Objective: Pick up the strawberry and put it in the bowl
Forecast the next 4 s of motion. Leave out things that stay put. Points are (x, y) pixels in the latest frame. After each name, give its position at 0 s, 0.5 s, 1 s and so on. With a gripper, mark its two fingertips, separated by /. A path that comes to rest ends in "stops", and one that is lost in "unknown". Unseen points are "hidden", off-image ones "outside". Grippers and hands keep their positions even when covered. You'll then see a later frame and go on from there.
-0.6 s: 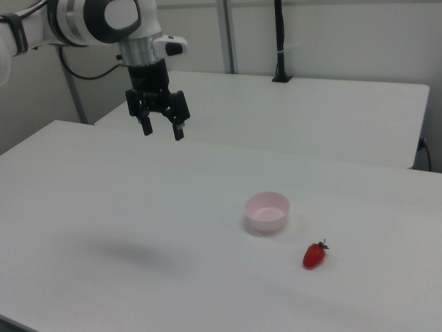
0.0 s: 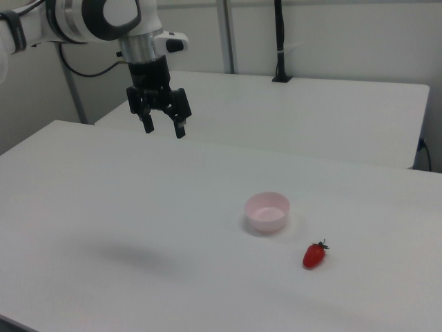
red strawberry: (314, 255) (314, 255) (314, 255) (314, 255) (314, 255) (305, 238) (296, 220) (287, 202) (275, 198)
black robot gripper: (149, 131)/(181, 136) (181, 140)/(214, 148) (213, 149)/(247, 159) (251, 185)/(284, 197) (290, 228)/(322, 242) (290, 221)/(316, 233) (287, 210)/(307, 221) (283, 200)/(298, 209) (269, 189)/(282, 200)

